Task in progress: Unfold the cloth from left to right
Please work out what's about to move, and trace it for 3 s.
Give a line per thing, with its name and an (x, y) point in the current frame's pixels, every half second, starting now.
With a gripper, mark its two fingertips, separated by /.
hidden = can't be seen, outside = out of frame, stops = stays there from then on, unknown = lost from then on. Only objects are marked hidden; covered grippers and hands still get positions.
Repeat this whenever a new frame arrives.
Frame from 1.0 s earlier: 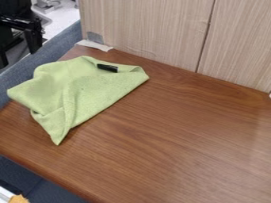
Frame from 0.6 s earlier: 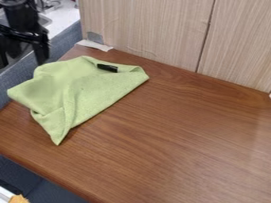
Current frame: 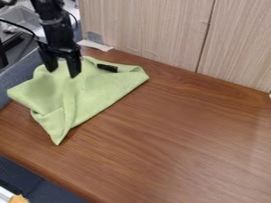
light green cloth: (73, 92) (73, 92) (72, 91) (72, 93) (74, 97) (76, 101) (77, 103)
black robot gripper: (51, 71)/(74, 77) (63, 81)/(77, 85) (64, 79)/(72, 82) (71, 88)/(76, 91) (82, 104)/(87, 107) (93, 121)/(98, 124) (100, 131)/(105, 134)

